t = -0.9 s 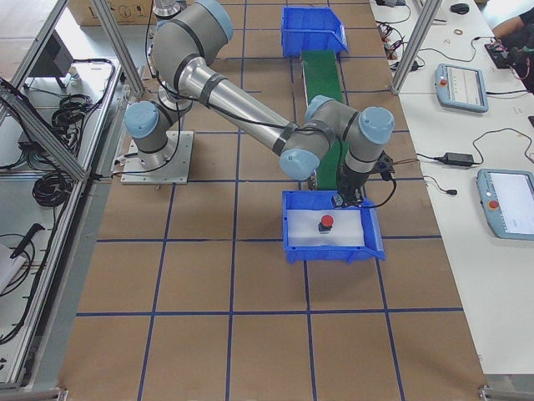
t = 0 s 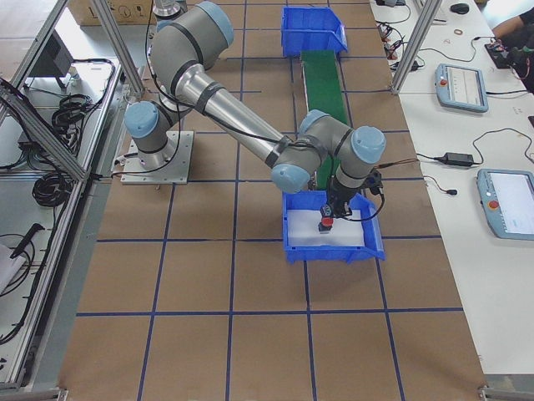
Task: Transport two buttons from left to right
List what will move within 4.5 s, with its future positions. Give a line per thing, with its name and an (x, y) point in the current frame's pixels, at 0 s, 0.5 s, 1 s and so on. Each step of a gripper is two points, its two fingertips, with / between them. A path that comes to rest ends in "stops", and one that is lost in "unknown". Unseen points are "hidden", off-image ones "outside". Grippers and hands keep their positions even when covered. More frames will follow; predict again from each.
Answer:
yellow push button with dark body: (330, 212) (329, 216) (329, 218) (330, 219) (330, 220) (342, 222) (347, 223) stops
robot's right gripper: (330, 206)/(333, 217) (326, 209)/(330, 220) (329, 212)/(333, 223) (331, 213)/(335, 223) (329, 212)/(333, 223) (332, 211)/(338, 227) (333, 204)/(341, 224) (331, 171)/(340, 194) (322, 110)/(328, 132) (312, 69)/(315, 87)

